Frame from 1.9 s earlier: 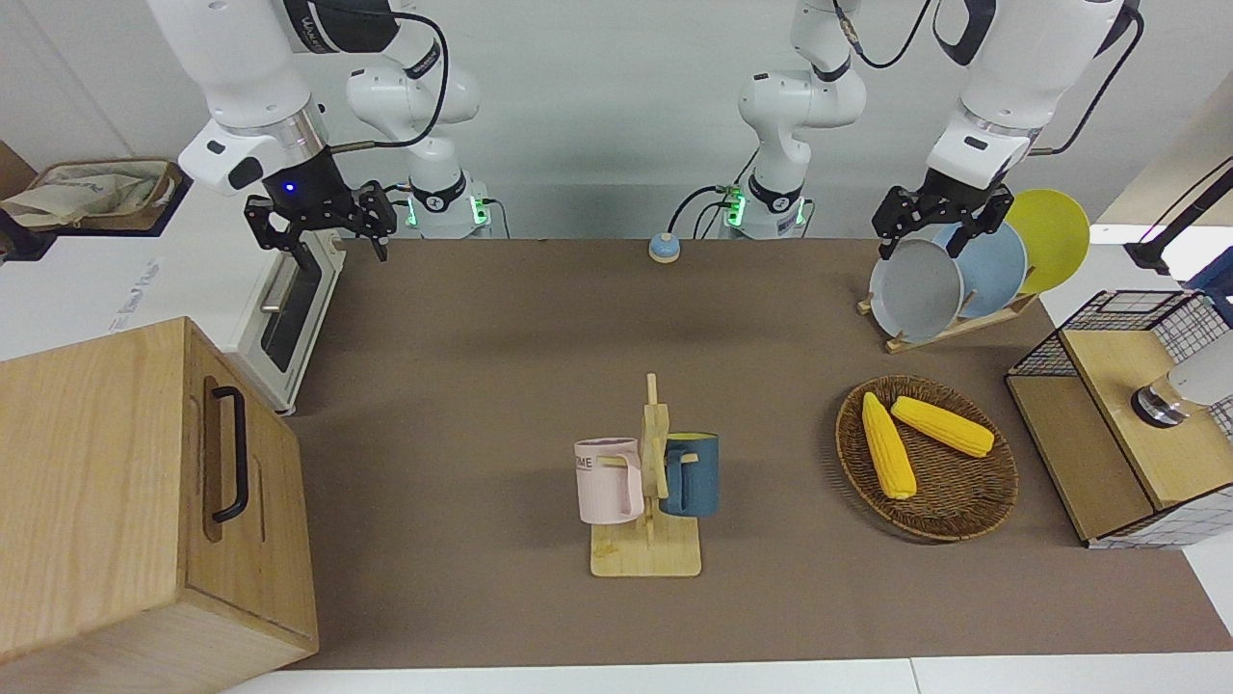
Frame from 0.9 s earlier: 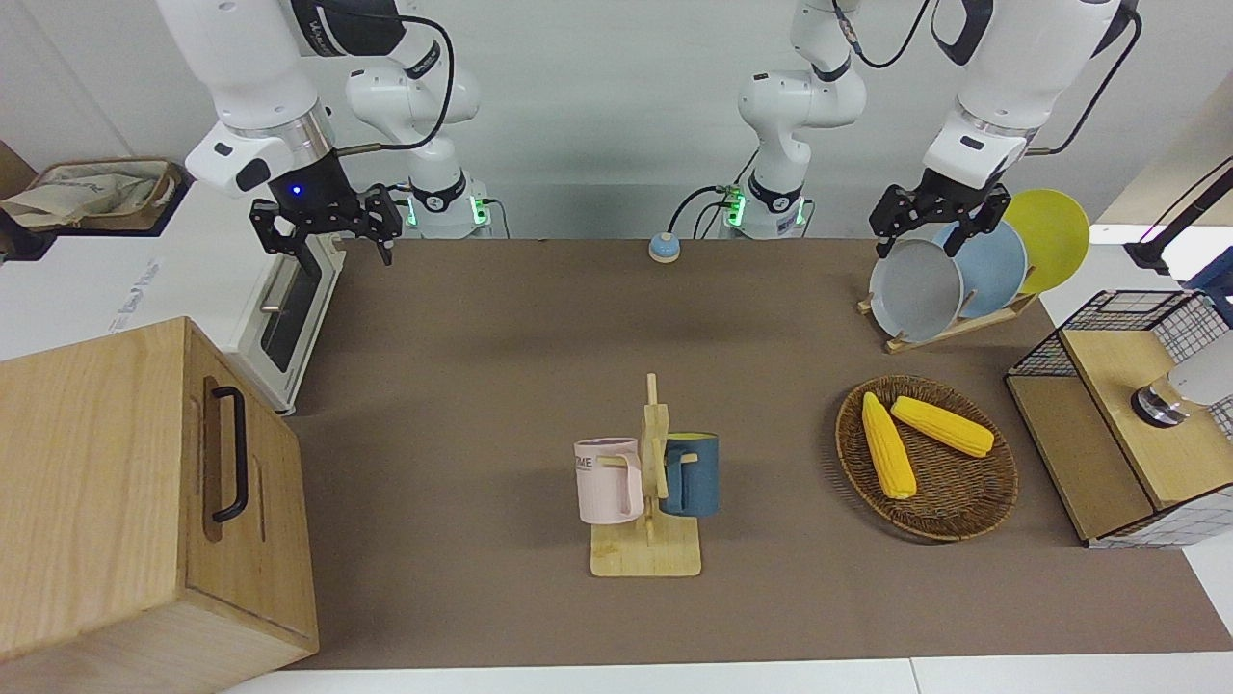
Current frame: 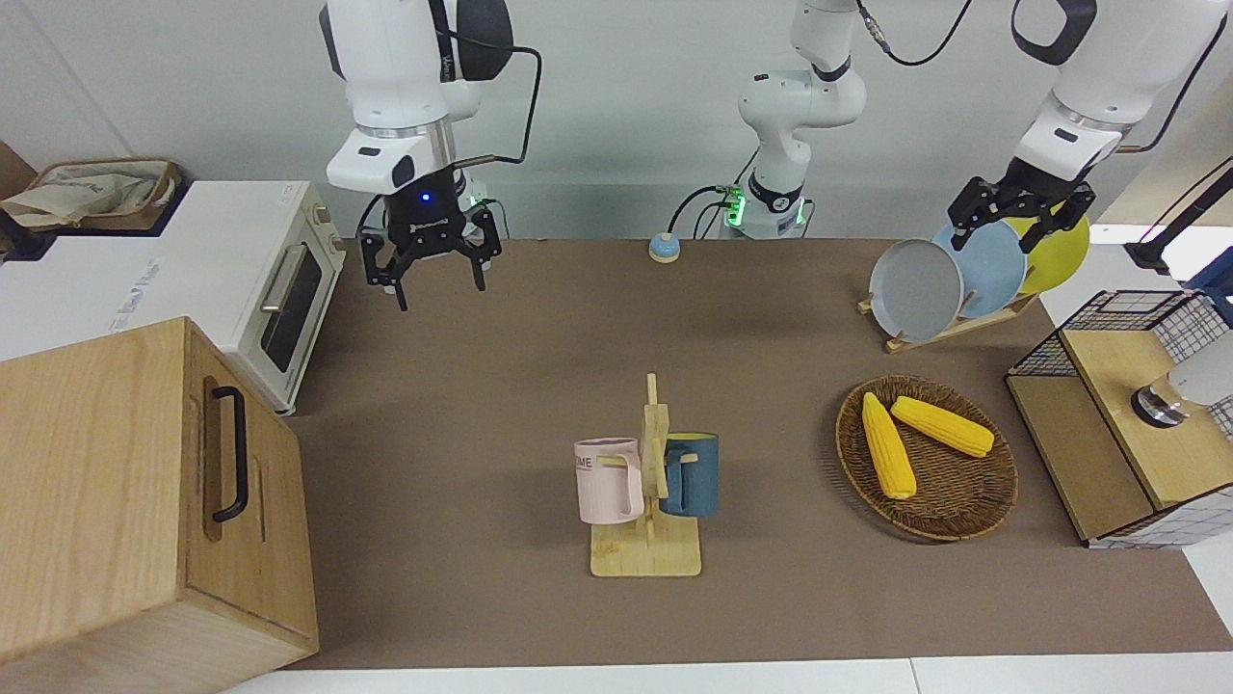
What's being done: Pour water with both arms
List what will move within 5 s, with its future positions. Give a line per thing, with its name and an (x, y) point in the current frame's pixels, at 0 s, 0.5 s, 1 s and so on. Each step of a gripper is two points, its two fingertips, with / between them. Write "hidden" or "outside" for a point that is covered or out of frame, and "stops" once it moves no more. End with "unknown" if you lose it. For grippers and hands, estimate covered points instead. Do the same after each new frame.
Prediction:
left gripper: (403, 310)/(482, 291) (442, 339)/(514, 316) (473, 379)/(541, 350) (495, 409)/(558, 377) (501, 425)/(562, 393) (518, 438)/(577, 407) (546, 452)/(602, 419) (560, 462)/(610, 431) (563, 467)/(600, 441) (568, 469)/(592, 450) (573, 470)/(584, 458)
right gripper: (956, 249)/(1025, 253) (1024, 236)/(1094, 242) (1065, 235)/(1133, 253) (1104, 245)/(1171, 258) (1141, 275)/(1205, 275) (1160, 313)/(1219, 305) (1168, 351)/(1220, 337) (1171, 377)/(1215, 352) (1170, 386)/(1205, 349) stops

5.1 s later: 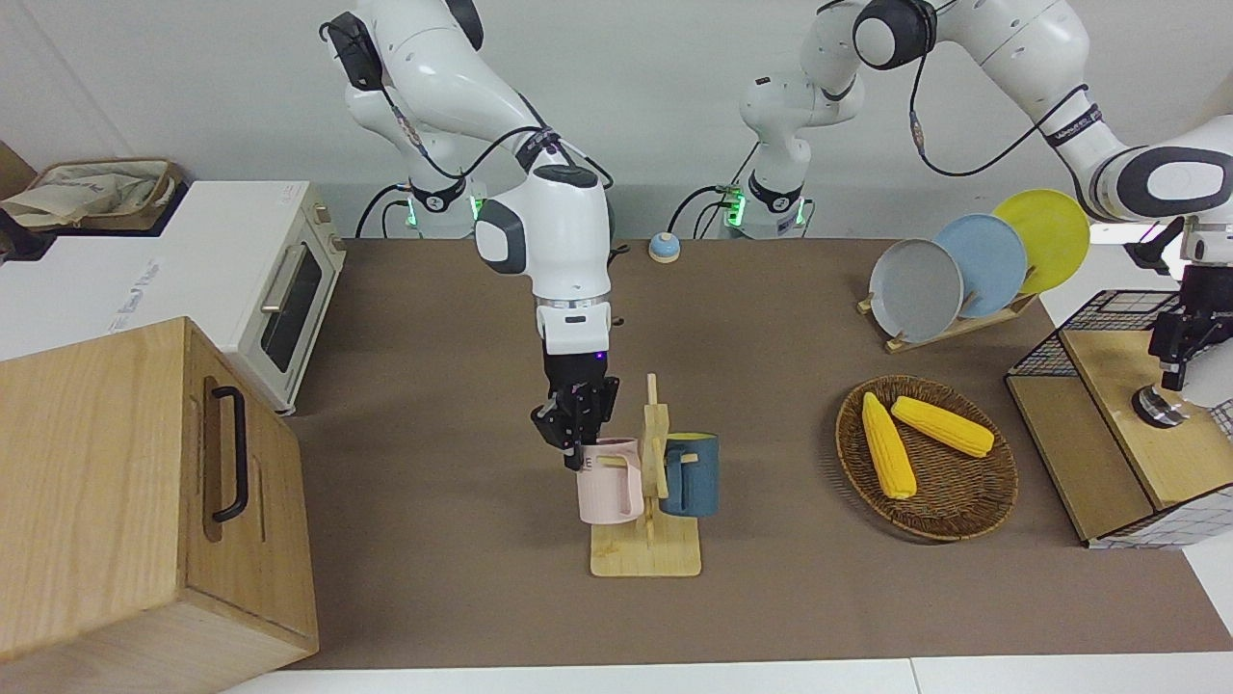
pink mug: (609, 480) (609, 480) (609, 480) (609, 476) (607, 476) (604, 477) (603, 478) (603, 478) (600, 478) (592, 478) (572, 477)
left gripper: (574, 470)/(584, 459) (576, 470)/(584, 461) (578, 468)/(586, 459) (576, 469)/(584, 459) (574, 470)/(582, 461) (572, 473)/(579, 463) (570, 474)/(578, 465) (569, 474)/(577, 465) (565, 474)/(572, 465) (556, 474)/(564, 464) (537, 471)/(545, 462)
right gripper: (1171, 391)/(1198, 355) (1174, 392)/(1198, 357) (1177, 395)/(1195, 359) (1181, 395)/(1193, 360) (1181, 395)/(1193, 360) (1183, 395)/(1195, 360) (1186, 395)/(1198, 360) (1191, 395)/(1203, 360) (1194, 395)/(1206, 360) (1203, 392)/(1215, 358) (1214, 387)/(1226, 353)

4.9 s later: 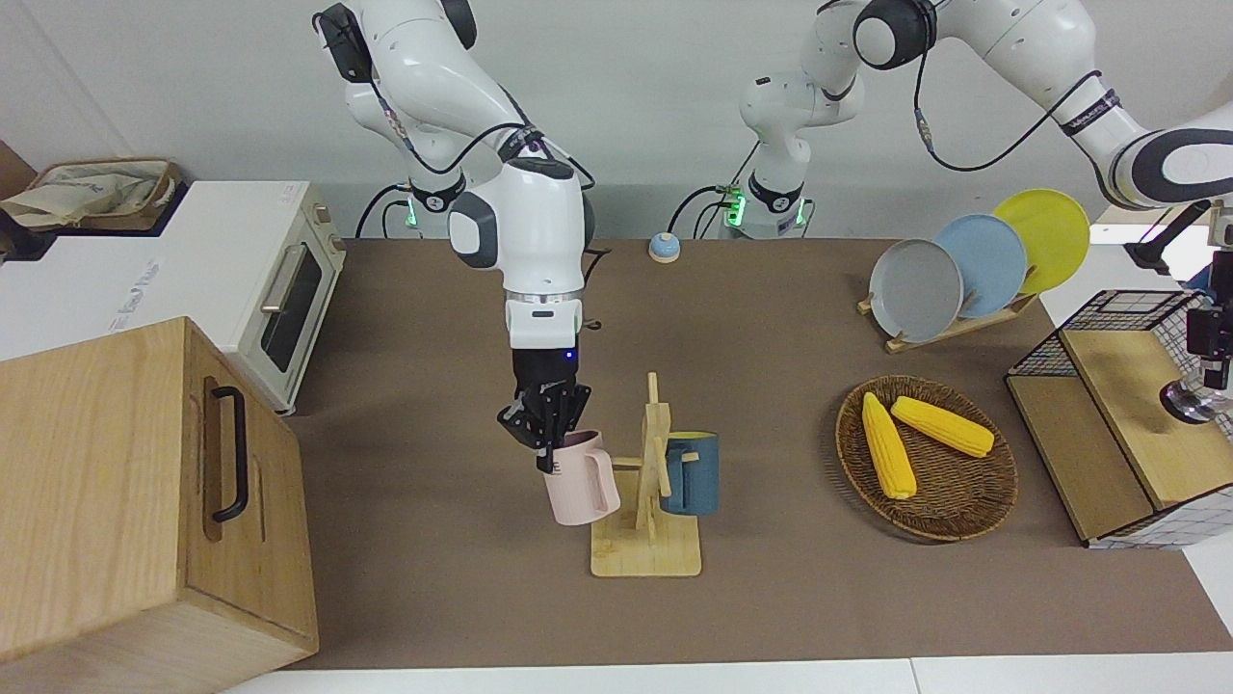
pink mug: (580, 478) (548, 473) (501, 461) (494, 416) (529, 384) (571, 353) (644, 323) (713, 308) (752, 321) (773, 332) (778, 341)
white bottle with metal top: (1225, 378) (1225, 367) (1225, 349) (1226, 320) (1204, 289) (1171, 261) (1093, 247) (1025, 249) (971, 254) (930, 258) (919, 260)
left gripper: (545, 472)/(553, 463) (513, 466)/(521, 458) (468, 455)/(476, 447) (459, 412)/(469, 405) (495, 378)/(506, 373) (539, 344)/(550, 340) (613, 309)/(624, 307) (682, 294)/(694, 292) (724, 309)/(736, 307) (746, 320)/(758, 319) (751, 328)/(763, 326)
right gripper: (1214, 389)/(1225, 355) (1216, 379)/(1227, 346) (1220, 360)/(1231, 328) (1221, 332)/(1229, 301) (1191, 304)/(1205, 273) (1147, 280)/(1168, 248) (1050, 271)/(1087, 237) (988, 270)/(1028, 239) (936, 274)/(979, 245) (897, 276)/(943, 251) (886, 278)/(932, 254)

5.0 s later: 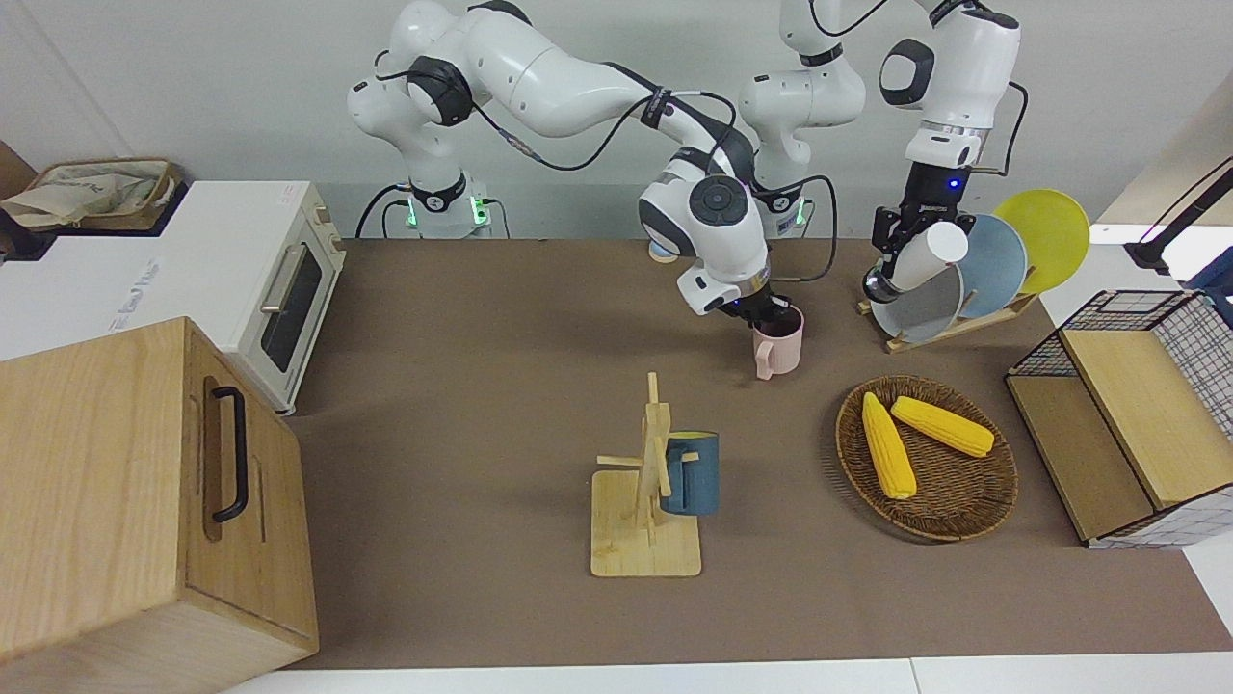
white bottle with metal top: (919, 260) (917, 260) (917, 260) (917, 260) (911, 261) (895, 264) (879, 267) (867, 266) (849, 265) (833, 266) (819, 271)
left gripper: (751, 328)/(763, 326) (756, 333)/(768, 331) (743, 331)/(780, 336) (733, 325)/(791, 335) (696, 321)/(759, 327) (605, 322)/(671, 319) (514, 323)/(584, 311) (420, 318)/(497, 303) (332, 287)/(414, 275) (297, 254)/(376, 246) (294, 249)/(373, 242)
right gripper: (886, 278)/(932, 254) (886, 278)/(932, 254) (886, 278)/(932, 254) (886, 278)/(932, 254) (880, 278)/(927, 256) (864, 280)/(913, 259) (848, 281)/(899, 263) (836, 278)/(888, 264) (819, 273)/(870, 268) (804, 270)/(854, 270) (790, 271)/(841, 277)

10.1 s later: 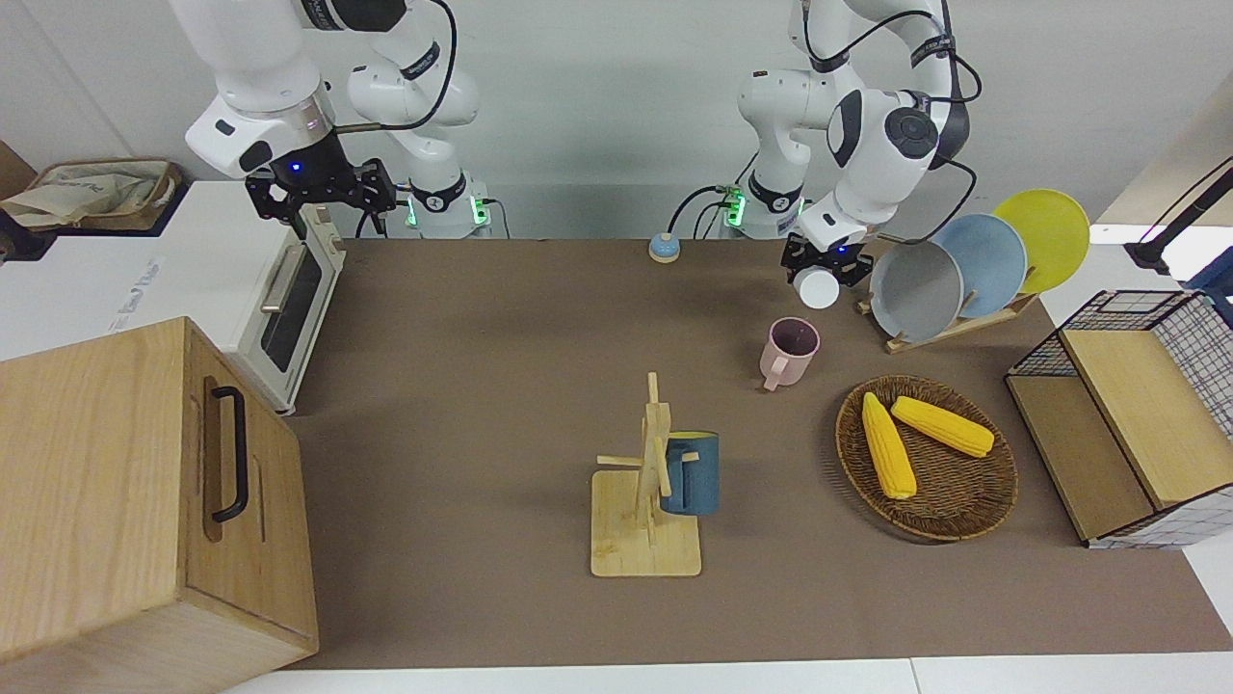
white bottle with metal top: (815, 285) (817, 289) (817, 289) (820, 286) (825, 282) (836, 278) (848, 276) (880, 279) (927, 278) (979, 273) (1060, 283)
right gripper: (788, 280)/(840, 289) (792, 283)/(844, 293) (792, 283)/(844, 293) (794, 280)/(847, 290) (798, 278)/(852, 286) (806, 280)/(860, 279) (817, 285)/(869, 274) (849, 297)/(899, 273) (900, 301)/(938, 268) (947, 298)/(986, 262) (1025, 310)/(1058, 272)

